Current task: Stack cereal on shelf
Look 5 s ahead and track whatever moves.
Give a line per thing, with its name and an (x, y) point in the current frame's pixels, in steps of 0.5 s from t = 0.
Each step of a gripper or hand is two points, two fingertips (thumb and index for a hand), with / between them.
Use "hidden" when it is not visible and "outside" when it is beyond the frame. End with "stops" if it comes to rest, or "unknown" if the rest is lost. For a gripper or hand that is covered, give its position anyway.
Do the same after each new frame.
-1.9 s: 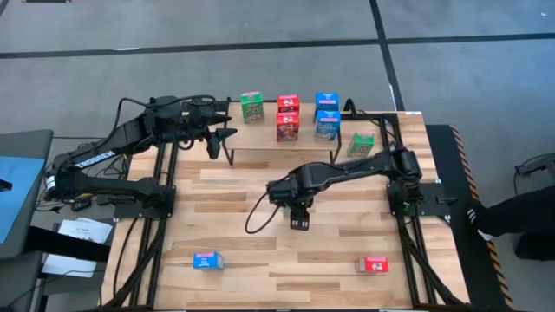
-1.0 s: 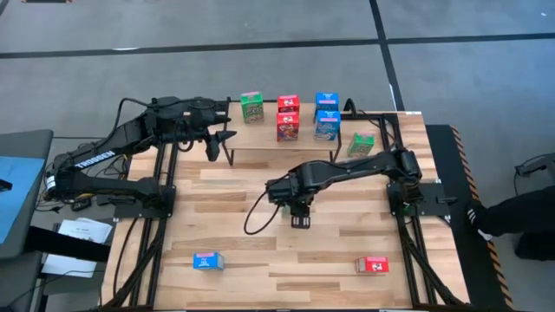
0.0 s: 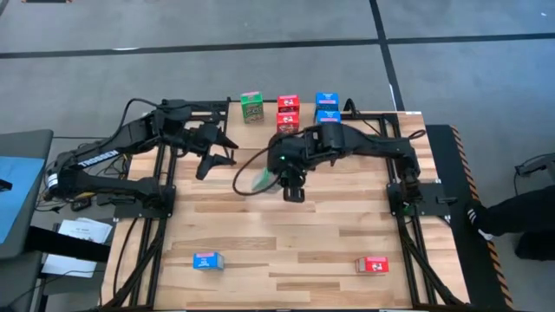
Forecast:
green cereal box: (270, 180) (268, 172) (266, 171) (266, 171) (266, 171) (266, 171) (266, 170) (268, 169) stops
robot's left gripper: (238, 148)/(236, 162) (251, 153)/(249, 167) (254, 153)/(253, 166) (250, 141)/(253, 153) (249, 137)/(253, 149) (249, 136)/(252, 149) (248, 135)/(253, 150) (247, 133)/(252, 149) (248, 135)/(254, 149) (250, 133)/(257, 147) (258, 154)/(255, 172)
robot's right gripper: (279, 184)/(279, 171) (278, 175)/(278, 163) (276, 175)/(276, 162) (276, 175)/(276, 162) (276, 175)/(276, 162) (276, 175)/(276, 162) (276, 175)/(276, 162) (276, 175)/(276, 162) (276, 175)/(276, 162) (281, 172)/(281, 160) (282, 172)/(282, 160)

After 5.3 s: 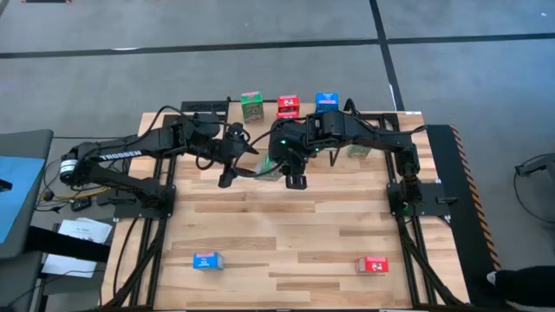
green cereal box: (271, 167) (267, 166) (263, 165) (262, 165) (263, 165) (262, 165) (258, 164) (252, 154) (252, 134) (252, 126) (252, 123)
human hand: outside outside outside outside outside outside outside outside (494, 50)/(496, 58) (522, 32)/(525, 40) outside
robot's left gripper: (259, 154)/(256, 172) (258, 153)/(257, 170) (258, 153)/(257, 171) (258, 154)/(257, 169) (258, 156)/(257, 169) (258, 157)/(257, 168) (252, 154)/(251, 166) (246, 151)/(247, 162) (246, 129)/(249, 138) (246, 121)/(248, 129) (245, 118)/(248, 126)
robot's right gripper: (280, 172)/(279, 160) (276, 171)/(275, 159) (269, 170)/(269, 158) (271, 170)/(271, 158) (271, 172)/(271, 156) (271, 172)/(270, 155) (276, 161)/(276, 143) (289, 164)/(288, 144) (301, 173)/(299, 153) (303, 177)/(300, 157) (304, 177)/(301, 157)

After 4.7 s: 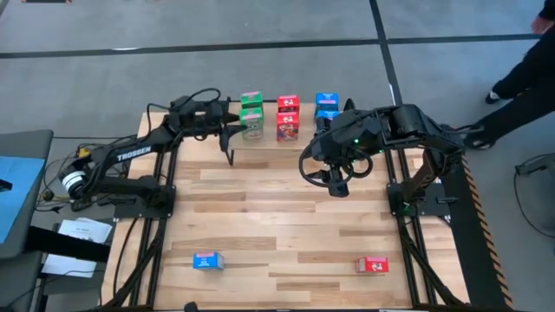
robot's left gripper: (244, 118)/(247, 126) (247, 118)/(249, 125) (246, 117)/(249, 125) (245, 116)/(249, 128) (242, 116)/(247, 127) (242, 115)/(247, 126) (234, 113)/(240, 125) (229, 122)/(231, 134) (231, 135)/(230, 148) (233, 143)/(231, 156) (233, 143)/(232, 156)
robot's right gripper: (304, 177)/(301, 157) (304, 177)/(301, 157) (304, 177)/(301, 157) (304, 177)/(301, 157) (304, 177)/(301, 157) (304, 177)/(301, 157) (304, 177)/(301, 157) (319, 181)/(318, 163) (325, 205)/(323, 187) (337, 228)/(337, 210) (355, 252)/(355, 234)

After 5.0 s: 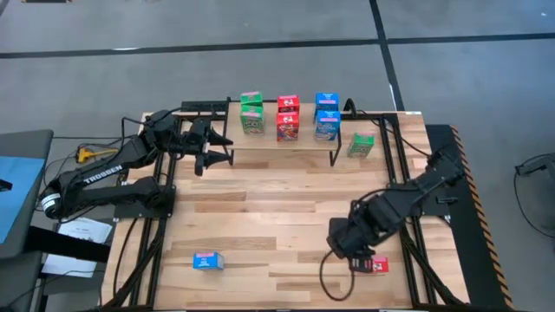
robot's right gripper: (355, 252)/(355, 234) (367, 265)/(367, 246) (377, 276)/(377, 257) (376, 283)/(376, 264) (374, 278)/(374, 259) (389, 278)/(387, 259) (379, 271)/(378, 253) (379, 269)/(378, 252) (381, 272)/(380, 254) (380, 276)/(379, 258) (383, 277)/(382, 259)

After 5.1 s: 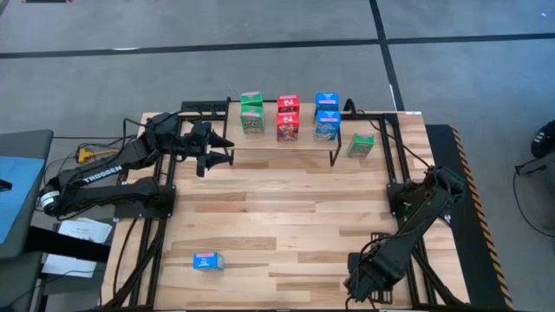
robot's right gripper: (383, 277)/(383, 259) (381, 280)/(381, 262) (380, 283)/(381, 265) (382, 285)/(383, 267) (383, 285)/(384, 266) (395, 285)/(398, 266) (390, 269)/(395, 252) (384, 280)/(388, 262) (382, 280)/(386, 263) stops

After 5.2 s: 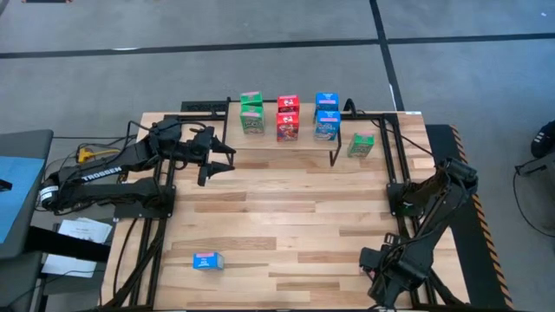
red cereal box: (376, 270) (369, 270) (357, 265) (334, 250) (308, 217) (293, 188) (290, 186) (286, 182) (282, 178) (279, 174) (277, 173)
robot's left gripper: (236, 152)/(235, 167) (236, 152)/(235, 167) (236, 153)/(235, 166) (236, 153)/(235, 166) (236, 152)/(235, 165) (237, 149)/(235, 166) (236, 148)/(236, 163) (240, 155)/(237, 172) (253, 151)/(252, 166) (261, 156)/(259, 173) (262, 157)/(260, 174)
robot's right gripper: (381, 276)/(385, 260) (378, 275)/(381, 263) (363, 268)/(366, 257) (339, 246)/(341, 236) (311, 212)/(312, 202) (303, 187)/(305, 177) (300, 187)/(301, 177) (300, 186)/(300, 176) (293, 176)/(295, 166) (289, 171)/(291, 161) (288, 171)/(290, 162)

